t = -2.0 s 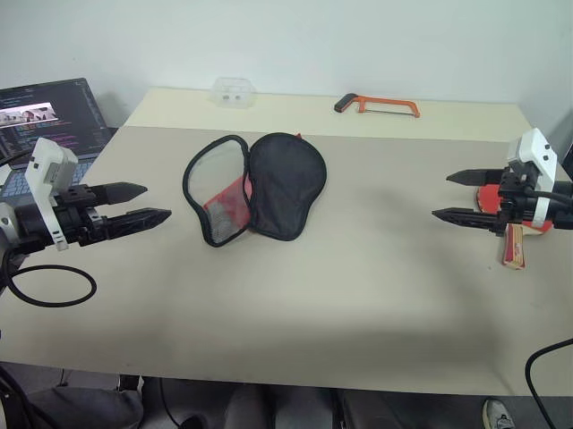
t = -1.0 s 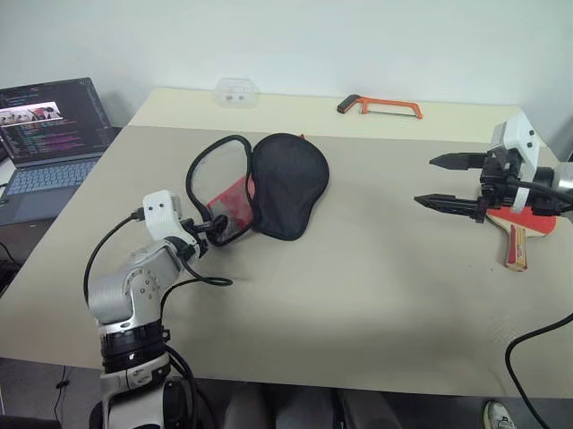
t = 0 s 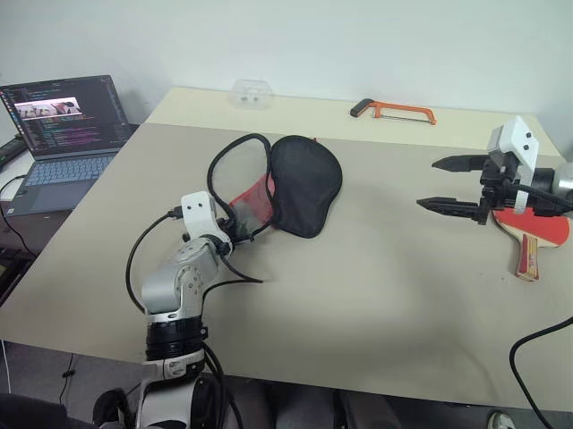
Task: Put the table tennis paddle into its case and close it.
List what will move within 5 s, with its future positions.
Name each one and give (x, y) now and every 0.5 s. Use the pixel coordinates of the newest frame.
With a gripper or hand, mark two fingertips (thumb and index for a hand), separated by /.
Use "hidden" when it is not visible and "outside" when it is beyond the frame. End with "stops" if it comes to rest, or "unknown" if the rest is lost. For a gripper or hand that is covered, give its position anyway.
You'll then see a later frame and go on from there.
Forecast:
red and black paddle case: (276, 185) (303, 156) (305, 157) (309, 174) (338, 188) (354, 187) (361, 188) (366, 189) stops
red table tennis paddle: (530, 226) (537, 231) (537, 231) (538, 232) (541, 233) (543, 234) (542, 234) (541, 233) hidden (541, 232) (538, 229)
blue plush whale keychain: hidden hidden hidden hidden (304, 164) (310, 158) (310, 152) (310, 149) stops
left gripper: (227, 218)/(234, 222) (255, 178)/(260, 181) (256, 176)/(260, 179) (253, 184)/(257, 188) (281, 189)/(286, 193) (304, 190)/(308, 195) (316, 198)/(320, 203) (323, 203)/(332, 211) (321, 211)/(340, 221) (288, 224)/(303, 252) (255, 212)/(265, 246)
right gripper: (432, 165)/(416, 202) (426, 162)/(410, 199) (428, 160)/(412, 196) (430, 157)/(413, 193) (428, 154)/(411, 190) (427, 153)/(410, 190) (426, 153)/(409, 190) (426, 156)/(408, 191) (434, 173)/(406, 194) (443, 212)/(416, 217) (434, 230)/(419, 230)

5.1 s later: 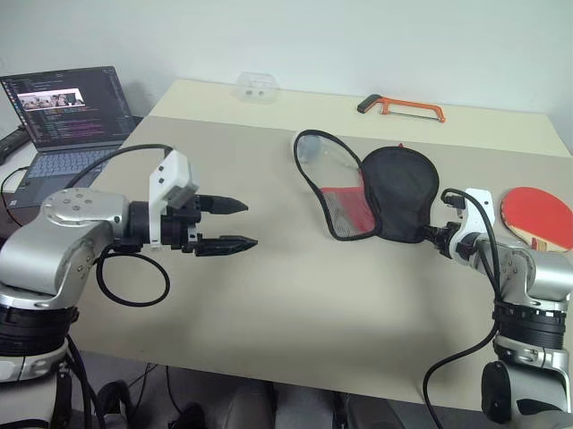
red and black paddle case: (369, 188) (367, 188) (376, 201) (363, 195) (368, 193) stops
left gripper: (249, 208)/(259, 242) (246, 208)/(257, 240) (245, 212)/(256, 244) (247, 214)/(258, 246) (247, 216)/(259, 248) (249, 215)/(260, 247) (254, 211)/(264, 243) (267, 200)/(276, 234) (273, 205)/(280, 238) (270, 207)/(277, 241) (268, 208)/(276, 241)
right gripper: (432, 231)/(419, 231) (424, 230)/(422, 234) (439, 240)/(436, 245) (424, 231)/(422, 236) (428, 227)/(425, 231) (431, 220)/(429, 226) (462, 205)/(445, 209) (527, 208)/(495, 206) (544, 229)/(514, 228) (538, 245)/(510, 245) (535, 246)/(515, 246)

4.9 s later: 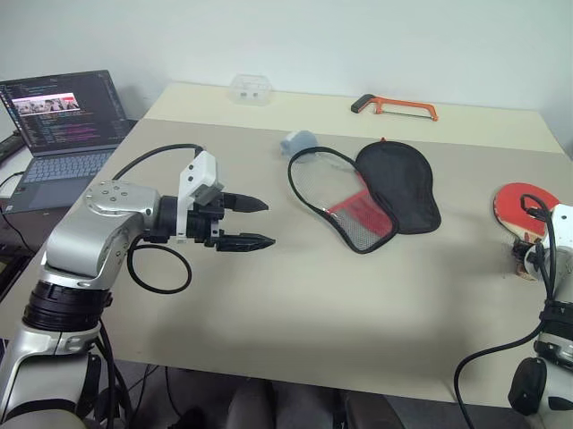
red table tennis paddle: (532, 224) (532, 220) (523, 196) (452, 156) (390, 170) (392, 173) (394, 175) (395, 177) (399, 179) (398, 180) (405, 181)
left gripper: (269, 207)/(276, 241) (268, 207)/(275, 240) (267, 204)/(275, 236) (265, 207)/(275, 239) (263, 212)/(273, 244) (261, 213)/(271, 245) (259, 214)/(269, 246) (257, 214)/(268, 247) (256, 214)/(267, 246) (255, 213)/(266, 245) (278, 219)/(294, 244)
right gripper: (535, 247)/(515, 247) (536, 243)/(517, 242) (528, 226)/(509, 225) (468, 193)/(448, 193) (411, 204)/(393, 205) (414, 204)/(396, 206) (416, 204)/(399, 206) (418, 204)/(401, 206) (424, 204)/(404, 206) (428, 199)/(398, 204) (469, 173)/(439, 198)

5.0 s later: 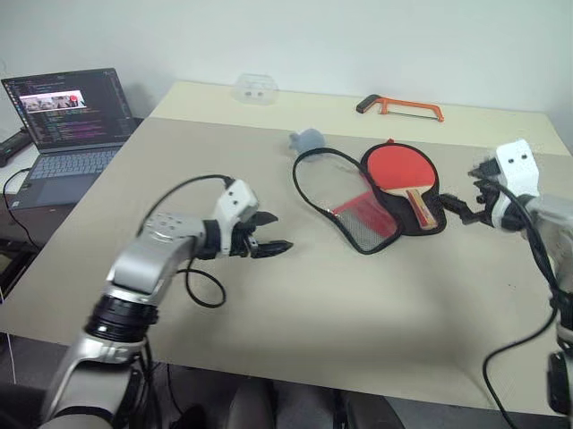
red and black paddle case: (372, 194) (375, 195) (380, 196) (402, 179) (409, 186) (401, 185) (406, 186) (406, 186) (400, 186) (392, 184) (389, 184)
red table tennis paddle: (405, 181) (408, 182) (412, 183) (411, 183) (407, 182) (400, 181) (405, 181) (405, 181) (400, 181) (392, 181) (389, 181)
left gripper: (278, 219)/(294, 244) (287, 206)/(300, 225) (307, 190)/(315, 208) (368, 150)/(378, 167) (383, 159)/(391, 175) (338, 184)/(341, 190) (300, 204)/(318, 234) (296, 206)/(316, 236) (299, 207)/(318, 239) stops
right gripper: (469, 173)/(439, 198) (423, 191)/(400, 223) (408, 200)/(388, 233) (425, 198)/(397, 227) (441, 190)/(408, 219) (428, 194)/(419, 197) (441, 192)/(424, 197) (434, 202)/(424, 198) (428, 204)/(418, 197) (417, 189)/(408, 195) (410, 193)/(403, 197)

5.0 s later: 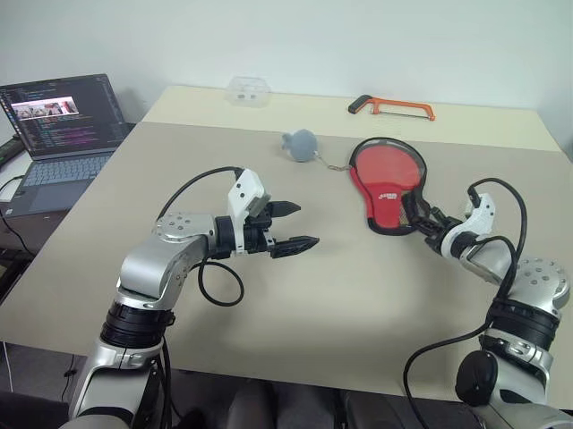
red and black paddle case: (389, 184) (375, 206) (363, 247) (354, 285) (353, 297) (353, 301) (351, 300) (353, 302) (356, 304) stops
red table tennis paddle: (389, 181) (374, 203) (362, 240) (354, 274) (352, 285) (353, 288) (351, 287) (353, 288) (356, 290) stops
blue plush whale keychain: (301, 146) (301, 146) (319, 166) (332, 197) (336, 205) (338, 207) (340, 207) (342, 207) (346, 207) (349, 207) (351, 206)
left gripper: (301, 208)/(320, 240) (303, 211)/(320, 244) (306, 216)/(322, 249) (308, 216)/(322, 250) (305, 216)/(319, 249) (302, 215)/(317, 248) (301, 215)/(316, 248) (300, 211)/(315, 244) (307, 174)/(324, 205) (335, 173)/(351, 199) (343, 195)/(350, 223)
right gripper: (410, 193)/(403, 197) (390, 223)/(383, 226) (375, 270)/(368, 275) (368, 312)/(361, 317) (365, 326)/(358, 331) (364, 330)/(357, 335) (368, 320)/(359, 330) (413, 333)/(397, 358) (379, 245)/(356, 272) (356, 251)/(330, 273) (353, 248)/(326, 270)

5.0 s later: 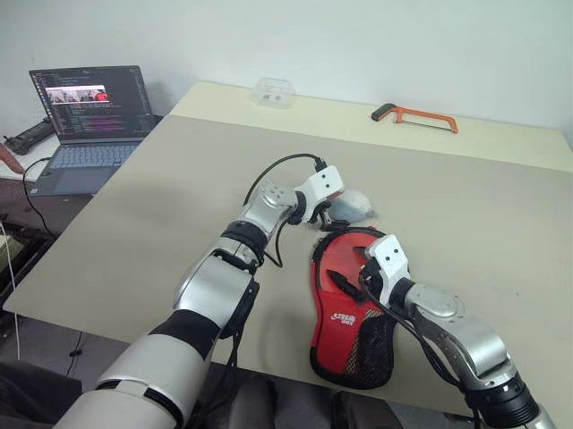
blue plush whale keychain: (351, 206) (353, 206) (365, 188) (405, 191) (423, 204) (418, 208) (413, 210) (408, 213) stops
white VR controller: hidden (7, 161) (72, 141) (115, 222) (98, 277) hidden hidden hidden hidden hidden hidden
left gripper: (343, 195)/(350, 223) (350, 201)/(352, 217) (365, 183)/(364, 197) (407, 185)/(403, 200) (424, 198)/(418, 214) (413, 189)/(410, 213) (400, 174)/(399, 209) (386, 160)/(389, 206) (358, 205)/(366, 247) (352, 237)/(365, 276) (350, 247)/(365, 283)
right gripper: (353, 248)/(326, 270) (353, 249)/(325, 271) (355, 250)/(327, 271) (352, 256)/(323, 279) (348, 256)/(319, 280) (349, 257)/(322, 282) (350, 257)/(326, 285) (351, 257)/(330, 288) (393, 217)/(373, 248) (422, 184)/(396, 211) (424, 186)/(396, 207)
human hand: (0, 166)/(21, 172) (0, 175)/(32, 176) (55, 168)/(110, 152) (83, 266)/(156, 224) (57, 324)/(143, 281) outside outside outside outside outside outside

